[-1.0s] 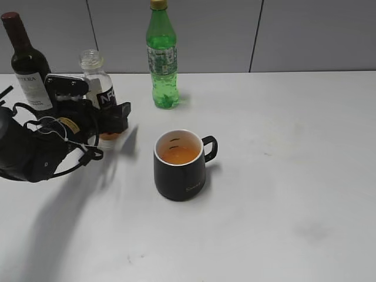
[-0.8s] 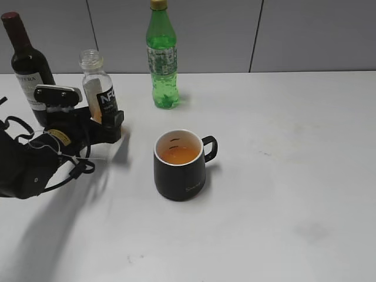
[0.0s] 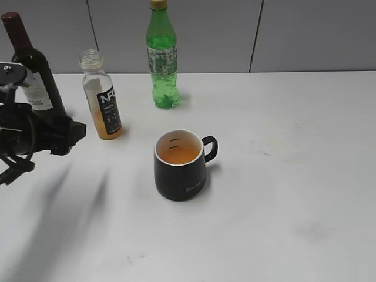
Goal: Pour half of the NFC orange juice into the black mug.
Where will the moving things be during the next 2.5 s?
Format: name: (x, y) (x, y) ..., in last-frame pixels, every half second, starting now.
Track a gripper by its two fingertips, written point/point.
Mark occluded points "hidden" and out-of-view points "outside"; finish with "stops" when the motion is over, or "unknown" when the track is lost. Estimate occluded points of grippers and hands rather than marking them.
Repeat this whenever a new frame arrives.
robot's left gripper: (50, 120)/(84, 129) outside/(22, 182) outside outside stops

